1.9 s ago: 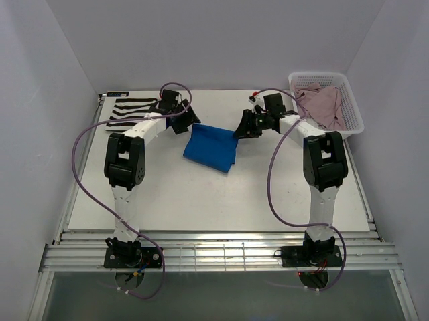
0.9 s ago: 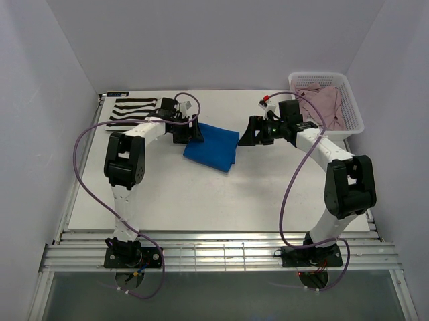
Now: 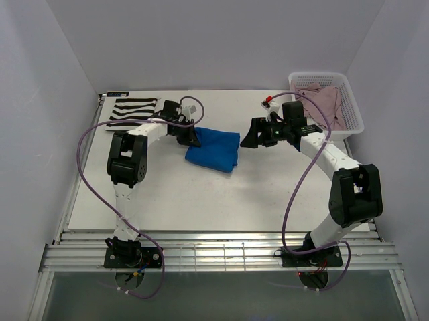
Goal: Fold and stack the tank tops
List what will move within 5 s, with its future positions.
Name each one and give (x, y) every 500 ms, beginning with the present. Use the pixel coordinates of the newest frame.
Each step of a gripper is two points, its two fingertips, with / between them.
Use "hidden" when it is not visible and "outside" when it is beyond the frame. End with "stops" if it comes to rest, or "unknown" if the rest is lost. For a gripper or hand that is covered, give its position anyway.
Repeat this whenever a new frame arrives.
blue tank top: (213, 149) (190, 137) (151, 113) (146, 104) (142, 97) (138, 98) (134, 110) (132, 113) stops
dusty pink tank top: (321, 107) (321, 107) (321, 107) (321, 107) (321, 107) (321, 107) (321, 107) (321, 107) (321, 107) (320, 107) (316, 98)
robot's left gripper: (200, 146)/(200, 146) (178, 127)/(178, 127) (144, 102)/(144, 102) (135, 89)/(135, 89) (135, 85)/(135, 85) (130, 86)/(130, 86) (122, 102)/(122, 102) (100, 101)/(119, 101) (107, 95)/(124, 87) (135, 119)/(148, 109) (134, 119)/(147, 109)
robot's right gripper: (241, 144)/(254, 142) (243, 144)/(257, 141) (246, 143)/(261, 140) (246, 143)/(261, 140) (246, 142)/(261, 139) (246, 143)/(261, 139) (246, 146)/(261, 143) (251, 134)/(268, 132) (306, 89)/(325, 94) (312, 108)/(329, 114) (317, 105)/(318, 105)

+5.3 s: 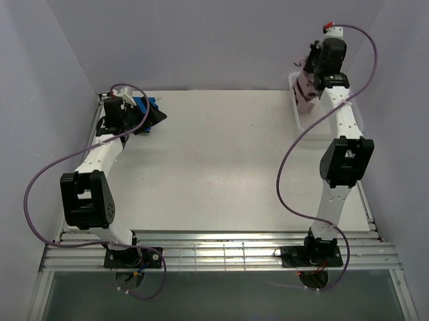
dusty pink tank top: (310, 86) (235, 106) (228, 151) (229, 152) (231, 152) (233, 152) (232, 148) (222, 131) (219, 127) (238, 156) (235, 159)
robot's left gripper: (151, 124)/(165, 116) (151, 141)/(166, 130) (152, 174)/(167, 161) (164, 170)/(178, 158) (182, 160)/(182, 160) (179, 154)/(179, 154) (177, 149)/(177, 149) (151, 94)/(151, 94) (119, 106)/(119, 106) (152, 146)/(159, 141) (156, 148)/(172, 137)
robot's right gripper: (308, 60)/(308, 60) (246, 54)/(246, 54) (268, 155)/(286, 159) (268, 166)/(287, 168) (263, 158)/(282, 160) (264, 157)/(284, 160) (273, 147)/(273, 147) (301, 94)/(301, 94) (324, 94)/(324, 94) (301, 115)/(305, 117) (283, 120)/(302, 125)

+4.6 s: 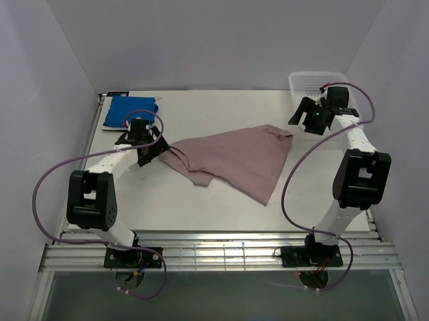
dusty pink tank top: (235, 159) (235, 159) (235, 159) (235, 159) (235, 159) (235, 159) (235, 159) (235, 159) (235, 159) (232, 158) (221, 154)
robot's left gripper: (150, 159)/(167, 148) (161, 154)/(177, 144) (172, 165)/(189, 156) (177, 167)/(193, 158) (188, 172)/(199, 165) (187, 173)/(199, 167) (188, 169)/(198, 164) (194, 168)/(194, 168) (193, 166)/(193, 166) (194, 164)/(194, 164) (183, 132)/(183, 132)
robot's right gripper: (289, 122)/(305, 129) (273, 138)/(293, 141) (255, 194)/(274, 196) (254, 198)/(274, 202) (250, 193)/(267, 196) (250, 193)/(266, 196) (249, 193)/(265, 195) (250, 193)/(265, 195) (251, 196)/(266, 197) (263, 201)/(263, 201) (262, 162)/(262, 162)

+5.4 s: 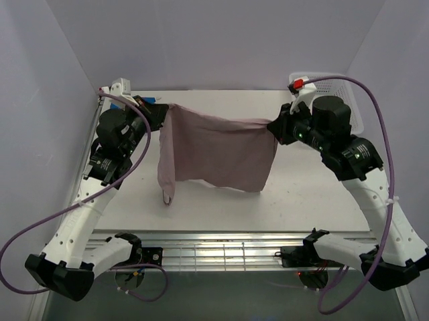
dusty pink tank top: (215, 150) (218, 137) (220, 123) (219, 146) (219, 146) (219, 152) (219, 156) stops
robot's left gripper: (167, 105)/(167, 105) (165, 61)/(165, 61) (175, 149)/(181, 147) (170, 152)/(186, 146) (173, 160)/(190, 152) (171, 164)/(187, 155) (168, 173)/(184, 163) (182, 188)/(198, 179) (191, 195)/(205, 187) (199, 193)/(199, 193) (200, 193)/(200, 193)
robot's right gripper: (269, 125)/(269, 125) (272, 62)/(272, 62) (276, 145)/(279, 144) (269, 164)/(287, 162) (256, 156)/(273, 156) (257, 173)/(275, 174) (261, 185)/(279, 186) (273, 179)/(292, 184) (275, 181)/(294, 187) (276, 185)/(295, 191) (275, 187)/(292, 194)

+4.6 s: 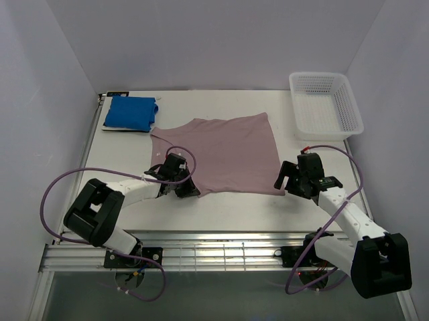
dusty pink tank top: (219, 156) (219, 156) (220, 157) (219, 156) (218, 152) (217, 149) stops
robot's left gripper: (199, 193)/(199, 193) (200, 193)/(200, 193) (200, 194)/(200, 194) (203, 187)/(203, 187) (204, 176)/(204, 176) (200, 165)/(200, 165) (197, 161)/(197, 161) (188, 155)/(203, 145) (161, 176)/(178, 164) (156, 193)/(173, 180) (161, 187)/(176, 174)
robot's right gripper: (276, 185)/(295, 191) (275, 189)/(290, 195) (281, 192)/(282, 192) (282, 184)/(282, 184) (281, 169)/(281, 169) (279, 156)/(279, 156) (276, 147)/(277, 147) (264, 135)/(278, 138) (249, 148)/(266, 149) (249, 153)/(266, 154) (251, 154)/(268, 154)

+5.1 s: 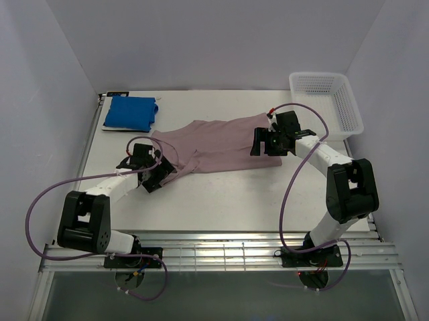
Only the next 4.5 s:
dusty pink tank top: (215, 147) (215, 147) (215, 147) (214, 148) (214, 149) (214, 149) (214, 149) (214, 150) (214, 163) (214, 173)
robot's left gripper: (161, 185)/(175, 171) (162, 171)/(173, 157) (168, 174)/(168, 174) (161, 183)/(161, 183) (153, 180)/(153, 180) (143, 188)/(150, 170) (151, 167)/(161, 149) (182, 169)/(195, 155) (177, 188)/(190, 173) (175, 160)/(191, 148)
robot's right gripper: (251, 154)/(269, 154) (252, 153)/(270, 153) (253, 155)/(271, 155) (255, 157)/(273, 157) (255, 160)/(273, 159) (257, 162)/(274, 160) (254, 152)/(272, 150) (251, 156)/(267, 155) (253, 178)/(270, 177) (253, 161)/(271, 160)

